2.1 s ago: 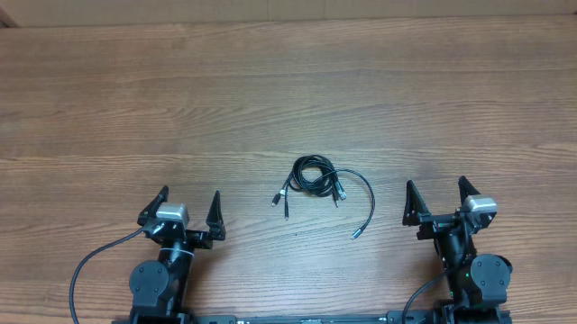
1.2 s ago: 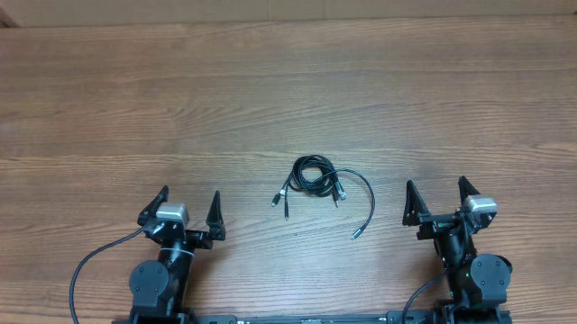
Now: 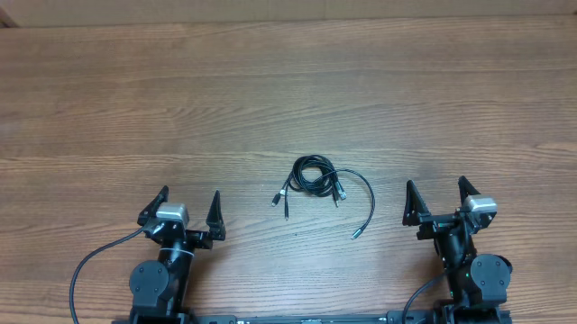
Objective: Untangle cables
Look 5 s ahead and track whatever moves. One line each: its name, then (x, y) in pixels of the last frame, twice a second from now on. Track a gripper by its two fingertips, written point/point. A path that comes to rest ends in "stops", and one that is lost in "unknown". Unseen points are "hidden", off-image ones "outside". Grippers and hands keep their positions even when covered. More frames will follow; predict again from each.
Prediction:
robot's left gripper: (167, 189)/(214, 192) (168, 190)/(215, 193) (167, 188)/(214, 191) (173, 160)/(220, 163) (174, 156)/(221, 156) (179, 143)/(224, 140) (208, 136)/(254, 141) (276, 155)/(312, 160) (289, 167)/(307, 169) (292, 168)/(306, 170) (304, 172)/(304, 172)
robot's right gripper: (411, 183)/(458, 179) (411, 183)/(458, 179) (411, 183)/(458, 179) (411, 183)/(458, 179) (413, 181)/(457, 179) (418, 186)/(461, 189) (420, 168)/(466, 179) (408, 164)/(452, 173) (408, 164)/(452, 174) (406, 166)/(449, 176) (401, 167)/(443, 178)

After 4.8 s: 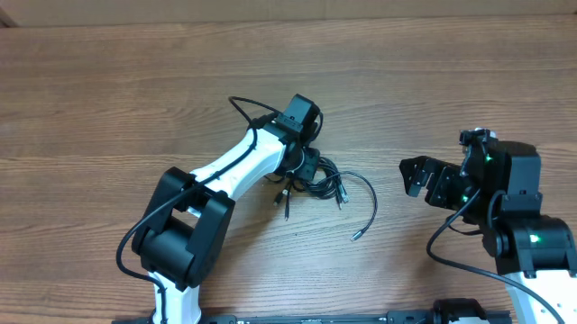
black cable with silver plugs: (327, 185) (345, 194) (360, 197) (368, 196) (372, 194) (347, 189) (338, 186) (339, 188) (345, 191) (355, 196) (356, 198)
black cable with white tag: (314, 180) (334, 185) (349, 188) (359, 189) (362, 187) (333, 184) (326, 181) (328, 182) (336, 183) (348, 188) (349, 190)
robot's left gripper: (300, 170)/(306, 171) (325, 169)/(325, 169) (353, 173)/(353, 173) (363, 178)/(363, 178) (370, 179)/(370, 179) (342, 173)/(342, 173) (289, 166)/(316, 171) (303, 177)/(317, 179) (321, 171)/(321, 171) (341, 174)/(341, 174) (344, 175)/(344, 175)
robot's right gripper: (404, 167)/(446, 176) (391, 171)/(429, 182) (376, 183)/(404, 189) (374, 183)/(396, 188) (376, 180)/(392, 184) (384, 183)/(385, 183) (377, 180)/(392, 183) (377, 181)/(392, 184) (375, 173)/(390, 174) (365, 179)/(373, 179) (366, 186)/(370, 186)

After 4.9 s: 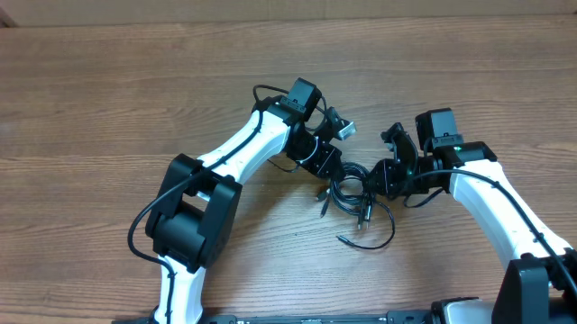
black cable with silver plugs: (356, 197) (355, 201) (357, 200) (360, 199) (349, 198) (326, 198) (330, 199) (333, 200) (331, 198) (329, 197) (335, 197)
black cable with white tag: (349, 189) (348, 194) (350, 193) (353, 192) (344, 190) (341, 188) (343, 188) (344, 187) (340, 184) (335, 181) (342, 181)
robot's left gripper: (343, 175)/(343, 175) (341, 181)/(341, 181) (343, 178)/(343, 178) (352, 176)/(353, 176) (334, 175)/(334, 175) (320, 179)/(320, 179) (336, 180)/(336, 180) (333, 173)/(333, 173) (336, 168)/(336, 168) (316, 173)/(316, 173) (333, 171)/(333, 171)
robot's right gripper: (365, 185)/(370, 184) (370, 191)/(375, 191) (368, 193)/(374, 193) (369, 193)/(374, 193) (371, 193)/(372, 193) (395, 184)/(398, 186) (363, 186)/(383, 187) (362, 192)/(380, 191) (359, 176)/(375, 174) (364, 177)/(382, 181) (361, 178)/(384, 179)

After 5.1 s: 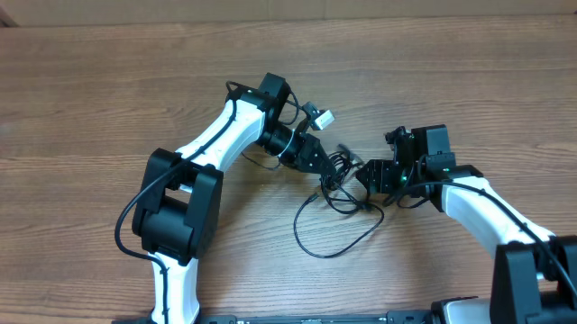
black cable with silver plugs: (336, 197) (322, 193) (301, 190) (301, 192) (300, 195) (298, 198) (294, 201) (294, 203) (298, 205) (301, 206) (303, 207)
black cable with white tag: (343, 181) (329, 176) (316, 174) (316, 174) (316, 175) (316, 176) (316, 177) (319, 176) (324, 173) (328, 174) (331, 178)
robot's left gripper: (334, 171)/(334, 171) (302, 170)/(303, 170) (273, 165)/(296, 167) (272, 182)/(292, 183) (298, 162)/(316, 168) (301, 160)/(316, 166) (312, 171)/(313, 171) (330, 173)/(330, 173) (340, 150)/(341, 150) (353, 156)/(353, 156) (345, 163)/(345, 163)
robot's right gripper: (360, 176)/(382, 177) (395, 197)/(398, 198) (380, 192)/(407, 200) (380, 191)/(407, 200) (380, 191)/(407, 200) (380, 191)/(407, 200) (380, 191)/(407, 200) (349, 179)/(368, 184) (344, 171)/(362, 176) (328, 165)/(341, 174) (347, 182)/(347, 182)

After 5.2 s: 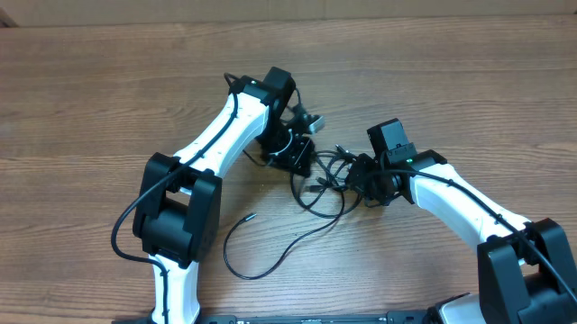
black cable with silver plugs: (304, 207) (316, 207) (319, 208) (318, 208) (319, 208) (318, 208) (312, 202) (325, 182) (310, 161) (265, 147) (248, 146)
black cable with white tag: (332, 179) (347, 180) (351, 180) (351, 180) (351, 180) (351, 181) (348, 179) (357, 187) (361, 192) stops
robot's left gripper: (309, 174)/(309, 174) (305, 166)/(305, 166) (311, 176)/(322, 179) (308, 174)/(318, 177) (303, 165)/(325, 173) (314, 181)/(314, 181) (301, 164)/(301, 164) (265, 137)/(265, 137) (252, 109)/(252, 109) (168, 75)/(169, 75) (212, 76)/(239, 76)
robot's right gripper: (352, 185)/(352, 185) (376, 189)/(376, 189) (377, 193)/(377, 193) (377, 193)/(377, 194) (377, 194)/(377, 194) (378, 194)/(378, 194) (387, 200)/(387, 200) (422, 200)/(434, 209) (421, 196)/(445, 217) stops

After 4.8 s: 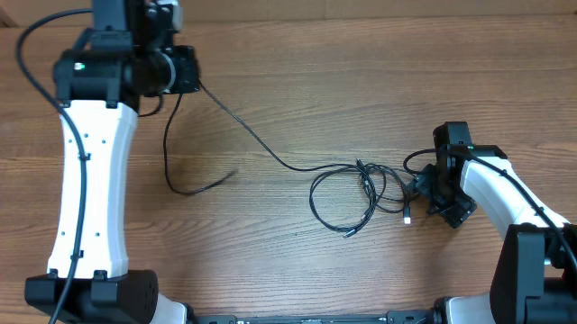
black cable with silver plugs: (249, 147) (248, 146) (242, 146) (242, 146) (242, 146) (242, 146) (241, 146) (238, 147) (226, 136) (217, 111) (197, 101)
black cable with white tag: (360, 193) (360, 193) (360, 193) (360, 193) (360, 193) (360, 193) (359, 194) (355, 196) (341, 193) (326, 176) (326, 176)
robot's left gripper: (190, 71)/(200, 70) (267, 96)/(293, 100) (325, 150)/(349, 146) (342, 163)/(363, 156) (346, 168)/(367, 162) (339, 167)/(360, 160) (337, 168)/(359, 161) (343, 171)/(349, 169) (324, 147)/(324, 147) (314, 65)/(314, 65) (239, 76)/(259, 64)
robot's right gripper: (420, 194)/(448, 218) (416, 194)/(444, 217) (416, 194)/(444, 218) (415, 194)/(443, 218) (415, 194)/(443, 218) (413, 194)/(441, 218) (412, 194)/(441, 218) (412, 195)/(440, 219) (411, 194)/(440, 218) (411, 194)/(440, 217) (391, 179)/(422, 201)

